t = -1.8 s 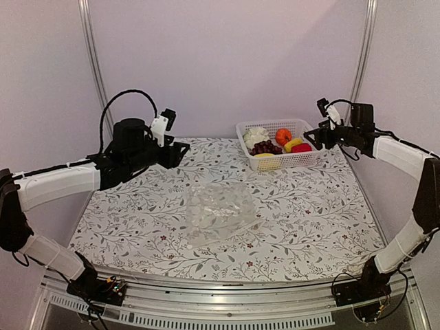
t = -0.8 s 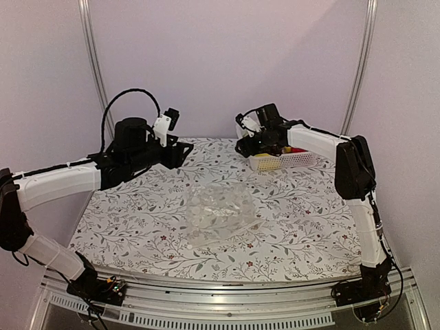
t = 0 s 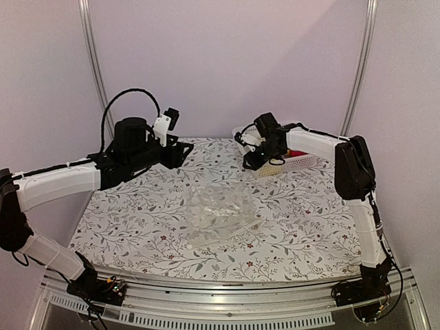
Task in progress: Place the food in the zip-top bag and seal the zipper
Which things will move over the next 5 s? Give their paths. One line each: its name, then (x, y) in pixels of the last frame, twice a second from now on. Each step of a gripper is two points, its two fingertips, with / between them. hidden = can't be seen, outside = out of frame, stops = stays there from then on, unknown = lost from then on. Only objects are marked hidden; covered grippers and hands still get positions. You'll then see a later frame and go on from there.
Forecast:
white plastic basket: (279, 148) (287, 168) (308, 186) (311, 188) (311, 188) (314, 199) stops
clear zip-top bag: (221, 213) (221, 213) (221, 213) (221, 213) (221, 213) (221, 213) (221, 213) (221, 213) (219, 205) (218, 195) (215, 184)
orange toy pumpkin: hidden (283, 158) (292, 173) (293, 175) (293, 175) (288, 188) stops
red bell pepper: (299, 152) hidden (322, 175) hidden hidden (316, 184) (318, 185) (318, 185) hidden hidden (318, 185)
yellow toy corn cob: (291, 149) (296, 166) (304, 175) (305, 176) (305, 176) (301, 187) stops
small yellow toy vegetable: (269, 167) hidden (329, 208) (329, 208) (329, 208) (333, 220) stops
white toy cauliflower: (253, 143) (263, 169) (287, 194) (290, 198) (290, 198) (292, 214) (294, 217) stops
purple grape bunch: hidden hidden (313, 202) (313, 202) (313, 203) (316, 217) stops
robot's left gripper: (178, 140)/(193, 147) (179, 140)/(194, 147) (189, 148)/(203, 157) (210, 168)/(222, 186) (210, 204)/(223, 227) (204, 211)/(219, 235) (217, 222)/(226, 239) (223, 227)/(230, 241) (219, 222)/(222, 227) (203, 174)/(203, 174) (204, 171)/(204, 171)
robot's right gripper: (244, 167)/(250, 162) (279, 209)/(285, 200) (324, 234)/(330, 220) (307, 195)/(313, 184) (284, 201)/(292, 190) (296, 225)/(302, 210) (299, 221)/(305, 205) (297, 217)/(304, 200) (297, 215)/(303, 199) (280, 177)/(286, 160) (242, 159)/(250, 142)

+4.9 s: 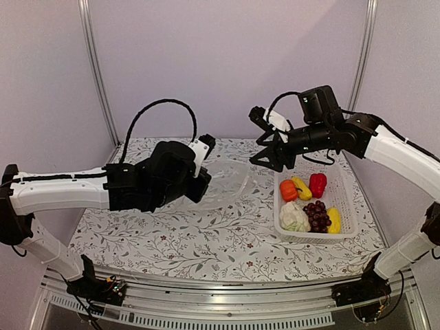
clear zip-top bag: (217, 186) (215, 184) (217, 186) (222, 189) (218, 191) (215, 194) (216, 196) (218, 198) (222, 197) (219, 190) (204, 191)
robot's left gripper: (205, 171)/(205, 171) (202, 166)/(202, 166) (208, 174)/(208, 174) (208, 175)/(208, 175) (208, 178)/(208, 179) (201, 177)/(205, 180) (200, 186)/(211, 195) (198, 192)/(201, 194) (201, 183)/(201, 183) (200, 178)/(200, 178) (170, 177)/(170, 177)
robot's right gripper: (251, 161)/(258, 144) (232, 156)/(241, 142) (230, 168)/(237, 150) (237, 167)/(239, 151) (233, 174)/(236, 151) (234, 165)/(234, 165) (234, 169)/(234, 168) (234, 173)/(234, 173) (251, 171)/(255, 157) (293, 171)/(299, 163) (293, 187)/(300, 178)

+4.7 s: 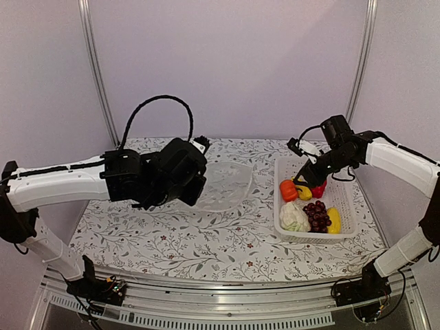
clear zip-top bag: (217, 187) (197, 192) (222, 199) (225, 194) (225, 189) (229, 185) (234, 183) (229, 192) (226, 195) stops
orange toy pumpkin: (289, 190) (289, 190) (288, 190) (289, 186) (289, 159) (261, 171) (249, 178) (225, 195) (223, 201) (228, 201) (228, 201)
robot's left gripper: (194, 178)/(194, 178) (181, 176)/(181, 176) (209, 190)/(209, 190) (211, 186)/(211, 186) (211, 181)/(211, 181) (215, 178)/(215, 178) (221, 174)/(221, 174) (223, 174)/(223, 174) (214, 174)/(214, 174) stops
robot's right gripper: (294, 182)/(301, 173) (290, 190)/(297, 181) (285, 191)/(293, 183) (287, 188)/(293, 182) (294, 164)/(300, 158) (268, 177)/(268, 166) (258, 181)/(259, 171) (252, 176)/(256, 161) (270, 154)/(275, 141) (301, 158)/(310, 150) (306, 178)/(315, 171)

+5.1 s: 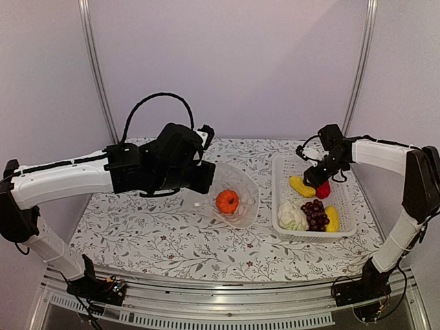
red bell pepper: (320, 186) (320, 186) (321, 186) (322, 189) (322, 192) (322, 189) (310, 175) (278, 166) (253, 183) (238, 215) (213, 207)
robot's left gripper: (211, 173)/(211, 173) (211, 176)/(211, 176) (211, 178)/(211, 178) (211, 179)/(211, 179) (212, 181)/(212, 181) (212, 182)/(212, 182) (213, 179)/(213, 179) (217, 179)/(217, 179) (220, 178)/(220, 178) (217, 179)/(217, 179) (213, 180)/(213, 180)
robot's right gripper: (305, 183)/(314, 176) (311, 183)/(320, 176) (314, 180)/(326, 173) (313, 185)/(327, 176) (312, 189)/(328, 181) (315, 189)/(327, 183) (307, 162)/(318, 155) (274, 162)/(277, 148) (248, 187)/(248, 169) (234, 204)/(236, 180) (253, 220)/(249, 197)

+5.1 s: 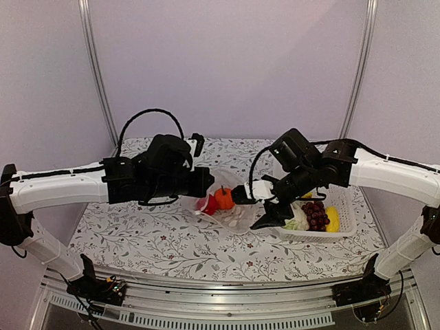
clear zip-top bag: (221, 201) (220, 201) (218, 197) (216, 194) stops
orange toy pumpkin: (225, 199) (225, 199) (224, 199) (223, 199) hidden (226, 208) stops
robot's left gripper: (212, 180)/(212, 180) (212, 179)/(212, 179) (206, 180)/(216, 181) (191, 181)/(202, 184) (193, 178)/(193, 178) (194, 174)/(194, 174) (196, 173)/(196, 173) (196, 173)/(196, 173) (196, 174)/(196, 174) stops
robot's right gripper: (252, 228)/(246, 204) (243, 241)/(236, 221) (235, 221)/(235, 221) (229, 208)/(229, 208) (228, 207)/(228, 205) (235, 198)/(233, 185) (286, 169)/(287, 159) (298, 176)/(304, 170) (296, 185)/(305, 179) (298, 188)/(307, 182) (301, 182)/(308, 178)

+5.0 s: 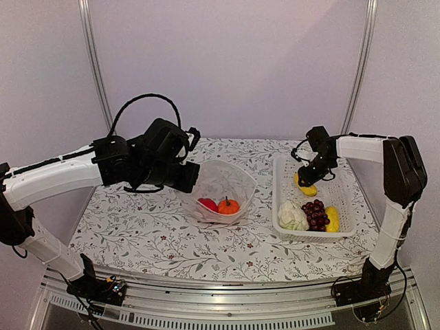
yellow toy corn cob: (305, 184) (297, 155) (260, 170) (229, 190) (221, 204) (221, 219) stops
robot's right gripper: (301, 183)/(308, 180) (292, 155)/(297, 149) (257, 178)/(257, 166) (228, 197)/(226, 183) (223, 201)/(220, 179) (230, 197)/(228, 174) (258, 176)/(260, 155) (288, 185)/(292, 167) (320, 199)/(325, 180) (328, 222)/(332, 198) (332, 225)/(335, 200)

